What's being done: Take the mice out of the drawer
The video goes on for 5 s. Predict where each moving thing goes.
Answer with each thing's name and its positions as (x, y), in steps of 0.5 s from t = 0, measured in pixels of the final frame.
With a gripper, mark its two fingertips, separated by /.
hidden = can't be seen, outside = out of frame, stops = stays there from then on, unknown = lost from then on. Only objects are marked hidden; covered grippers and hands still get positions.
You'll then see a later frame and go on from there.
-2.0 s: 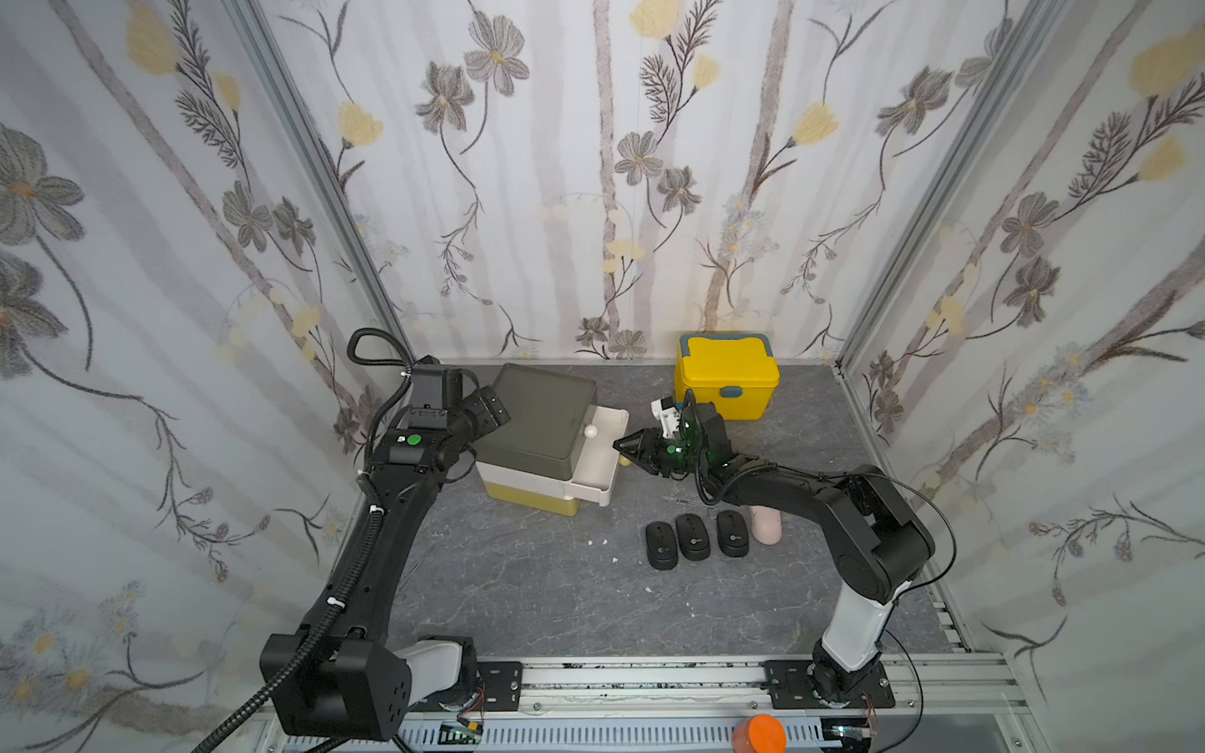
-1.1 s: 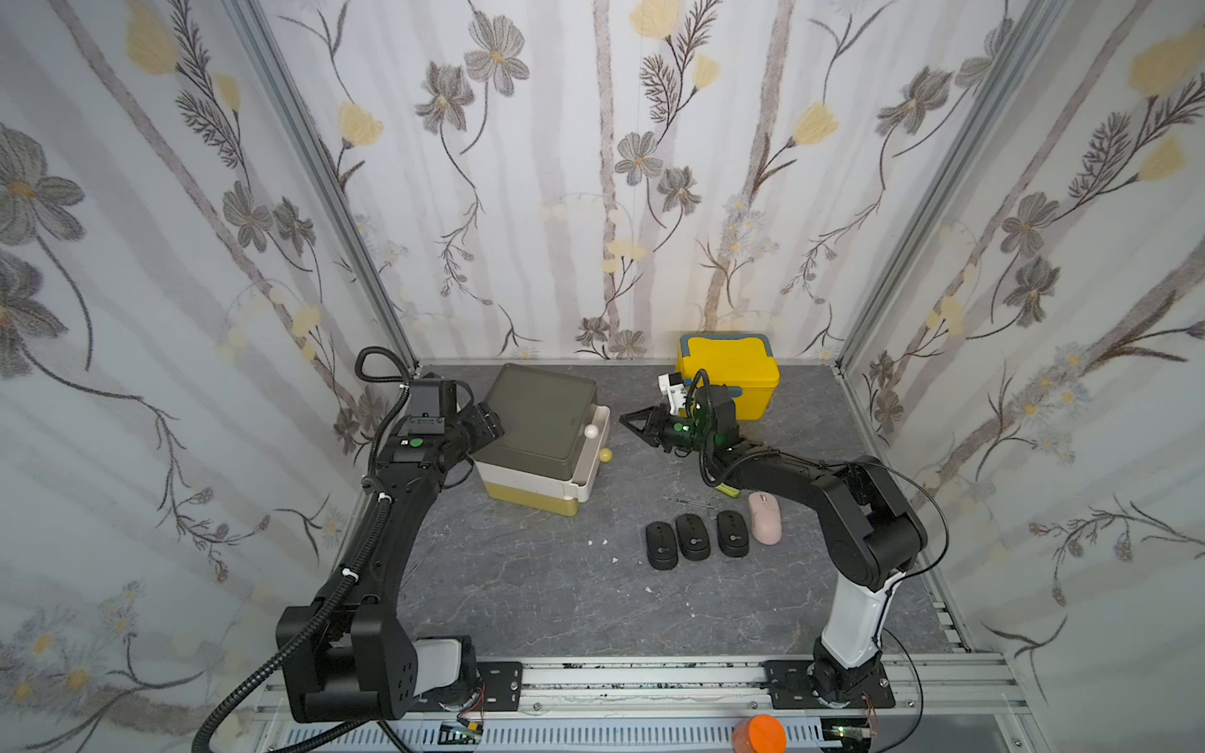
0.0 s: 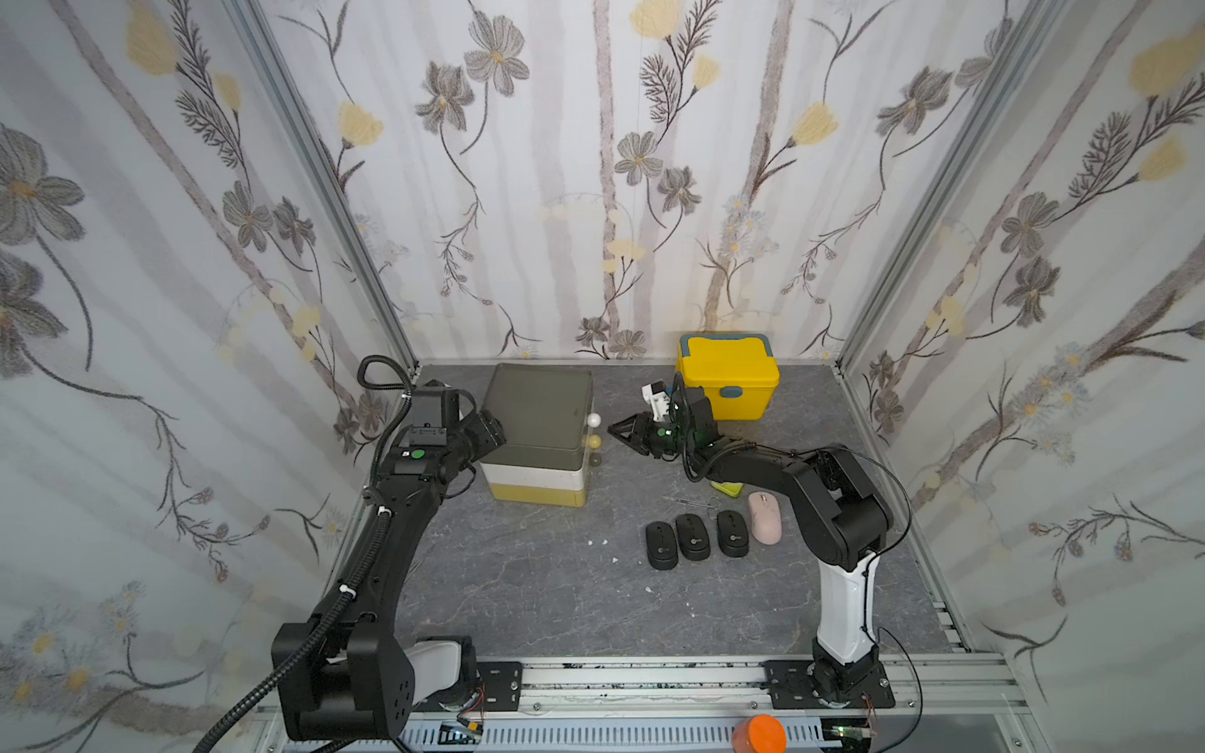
yellow drawer: (542, 459) (542, 459) (542, 459) (542, 459) (555, 460) (586, 461) (605, 461) (610, 461) stops
robot's right gripper: (608, 430)/(612, 434) (599, 454)/(608, 463) (594, 455)/(601, 463) (592, 457)/(598, 464) (599, 457)/(603, 463) (635, 458)/(640, 464) (655, 457)/(660, 463) (660, 443)/(671, 454) (624, 441)/(646, 448) (602, 455)/(628, 467) (598, 457)/(627, 471)

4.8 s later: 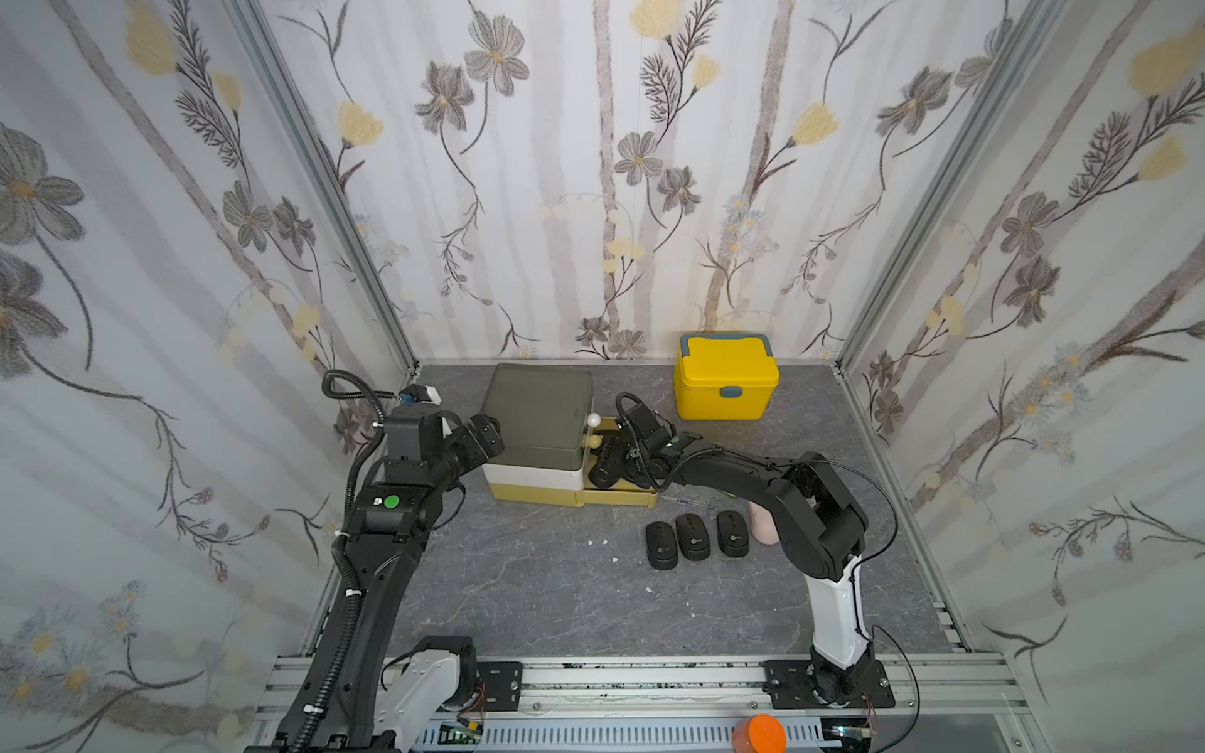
black computer mouse: (608, 471) (608, 471) (610, 472) (611, 470) (610, 469) (611, 469) (612, 469) (612, 469) (613, 467) (621, 453) (633, 471)
robot's right gripper: (600, 458)/(627, 471) (599, 459)/(629, 472) (615, 456)/(642, 465) (602, 461)/(634, 473) (599, 459)/(631, 471) (606, 457)/(632, 465) (608, 452)/(634, 459) (601, 463)/(629, 469) (603, 459)/(626, 464) (610, 437)/(633, 443) (625, 450)/(650, 455)

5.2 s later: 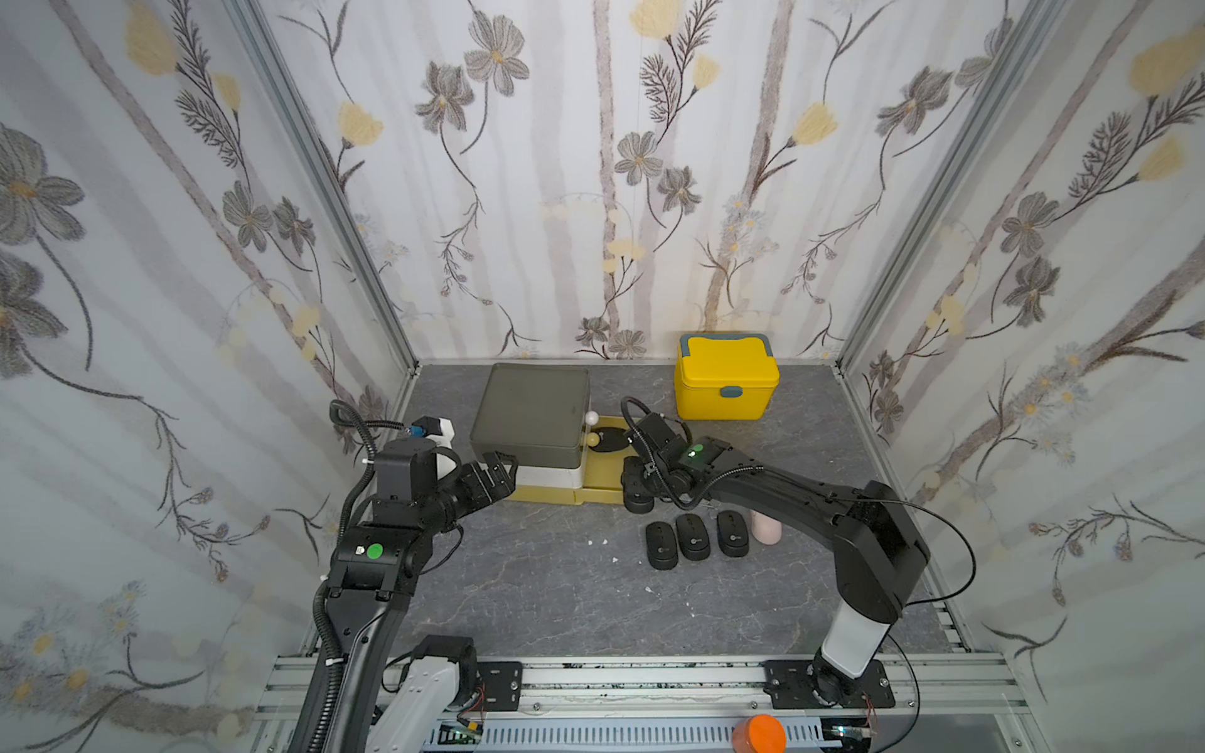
black computer mouse: (638, 488) (628, 543) (625, 553) stops
robot's left gripper: (472, 481)/(517, 461) (476, 492)/(520, 473) (476, 495)/(520, 474) (475, 489)/(519, 469) (474, 479)/(518, 458) (488, 454)/(528, 433) (497, 452)/(533, 429) stops
robot's right gripper: (624, 479)/(649, 482) (613, 539)/(639, 539) (611, 548)/(637, 549) (604, 540)/(635, 541) (608, 511)/(644, 514) (617, 446)/(648, 448) (615, 436)/(639, 424) (607, 438)/(625, 421) (602, 445)/(617, 427) (607, 458)/(619, 443) (608, 446)/(624, 431)

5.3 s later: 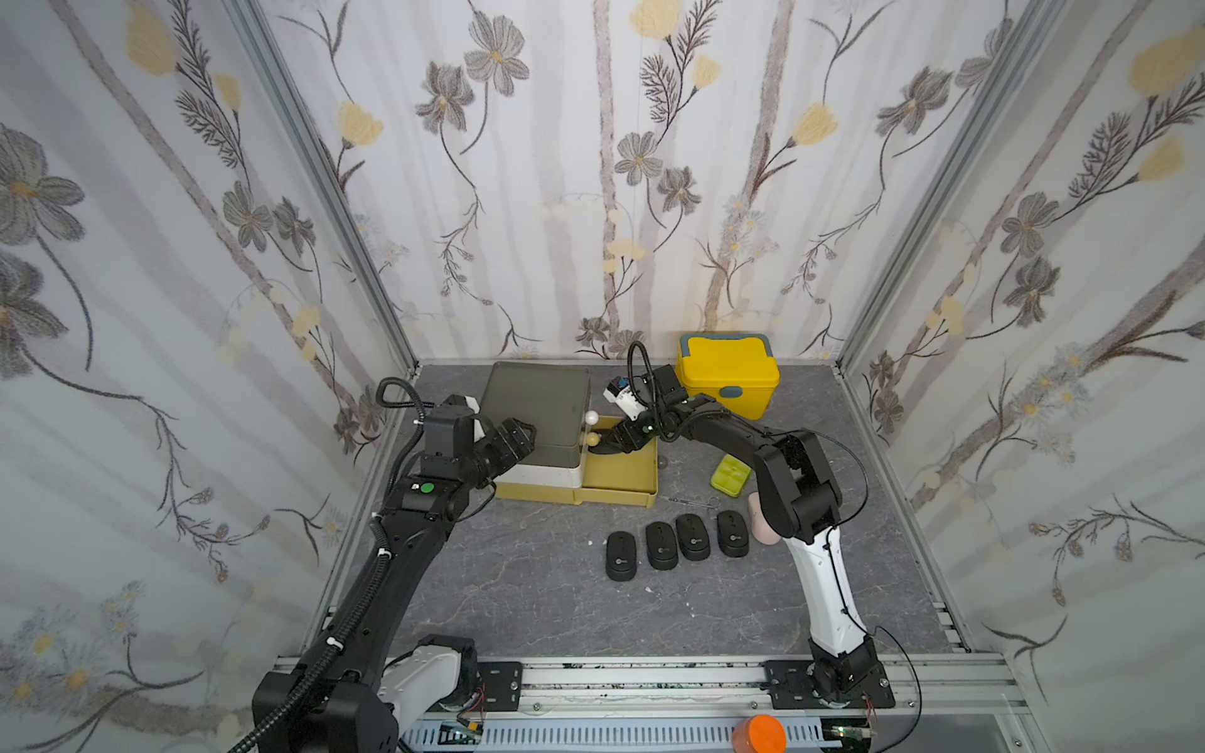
black computer mouse: (608, 441) (608, 441) (608, 444) (608, 444) (607, 446) (606, 453) (605, 455) (604, 454) (607, 451) (616, 448) (626, 457)
robot's right gripper: (606, 441)/(623, 426) (601, 446)/(617, 430) (604, 469)/(618, 453) (604, 450)/(622, 433) (596, 452)/(615, 433) (598, 469)/(614, 451) (594, 467)/(615, 448) (594, 461)/(612, 446) (601, 459)/(616, 446) (614, 458)/(631, 446) (623, 468)/(641, 457)

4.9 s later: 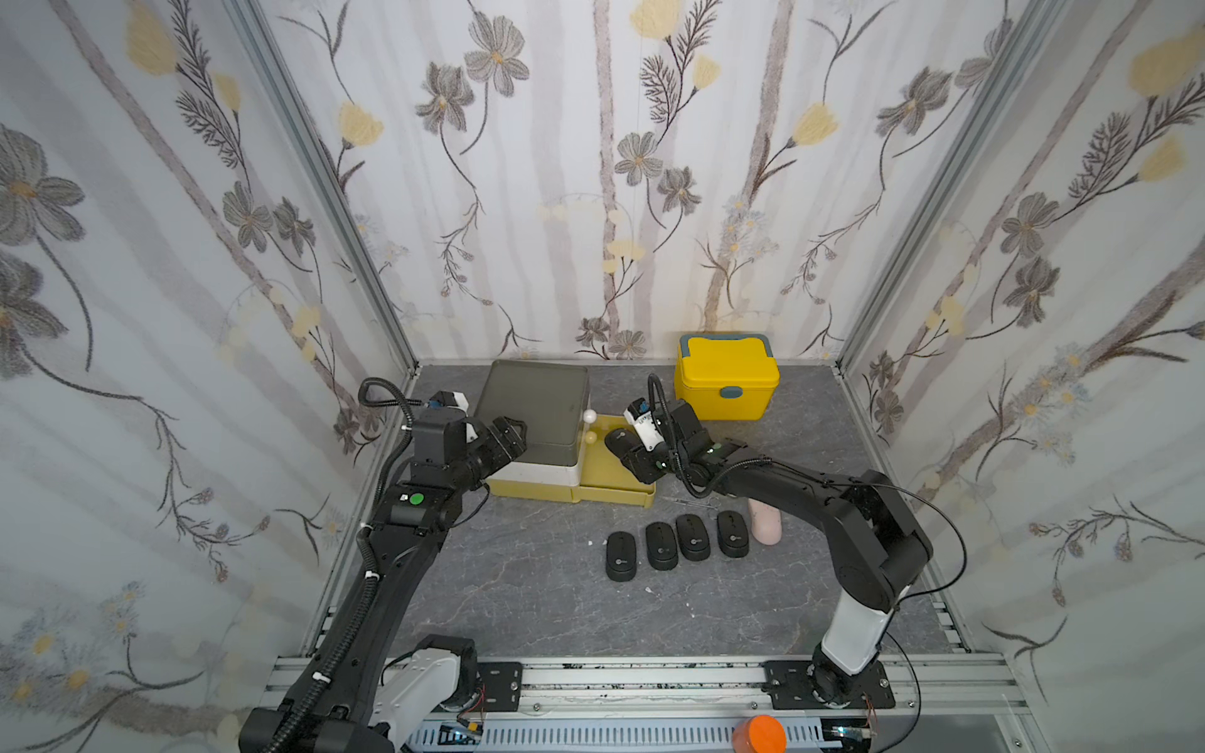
black computer mouse: (627, 446) (606, 511) (574, 559) (565, 563) (566, 563) (567, 563) (572, 568) stops
robot's left gripper: (493, 446)/(524, 425) (478, 463)/(513, 443) (471, 495)/(509, 476) (481, 532)/(515, 511) (513, 537)/(539, 518) (541, 539)/(573, 526) (549, 557)/(584, 547) (547, 568)/(588, 561) (552, 547)/(597, 542) (477, 447)/(525, 427) (455, 435)/(494, 412)
robot's right gripper: (623, 461)/(642, 450) (610, 533)/(626, 515) (576, 575)/(587, 553) (571, 582)/(583, 554) (587, 569)/(604, 537) (609, 562)/(631, 532) (619, 536)/(643, 517) (635, 492)/(662, 488) (648, 485)/(672, 490) (649, 462)/(665, 471) (630, 455)/(644, 464)

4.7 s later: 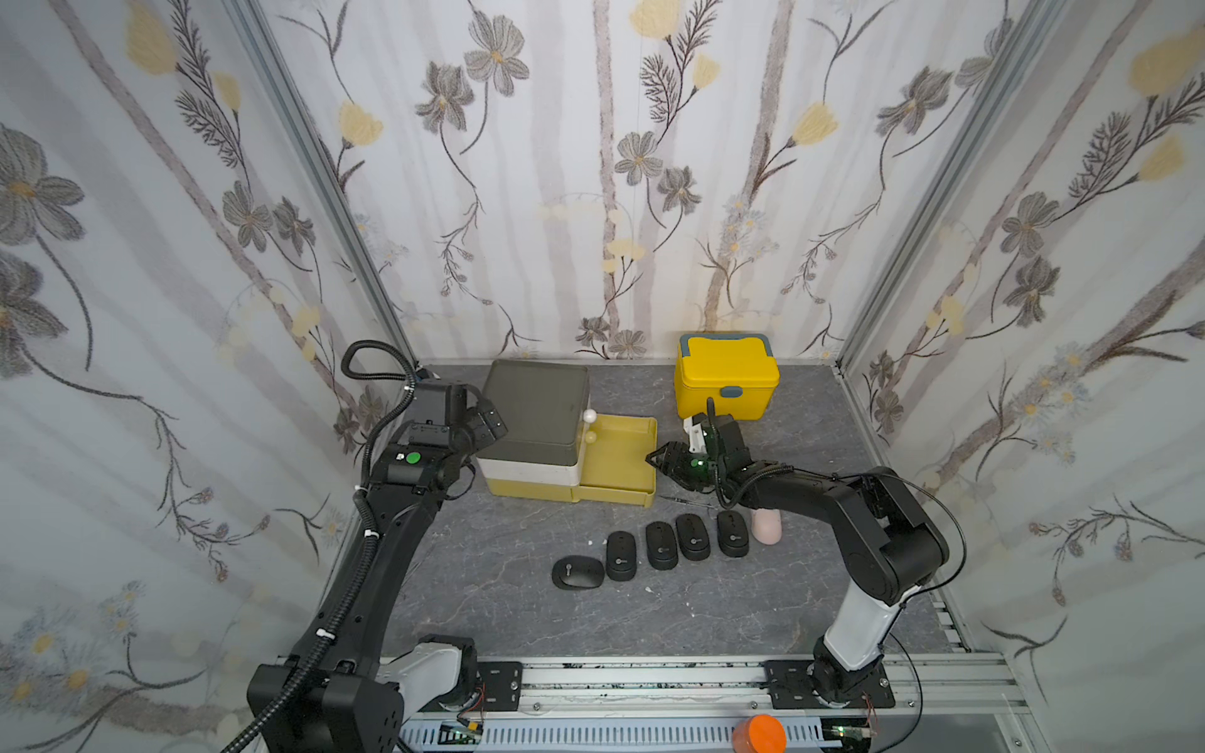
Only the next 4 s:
yellow drawer: (612, 459) (581, 455) (575, 453) (566, 450) (551, 448) stops
robot's left gripper: (447, 438)/(493, 414) (467, 436)/(502, 415) (469, 437)/(503, 418) (484, 429)/(516, 413) (481, 429)/(517, 412) (402, 465)/(449, 434) (410, 533)/(452, 503) (439, 469)/(485, 457) (444, 461)/(490, 450)
robot's right gripper: (646, 458)/(661, 469) (611, 449)/(624, 457) (629, 438)/(639, 444) (605, 438)/(613, 442) (617, 430)/(625, 433) (735, 414)/(774, 425) (792, 470)/(840, 485) (785, 457)/(833, 466) (782, 454)/(830, 461)

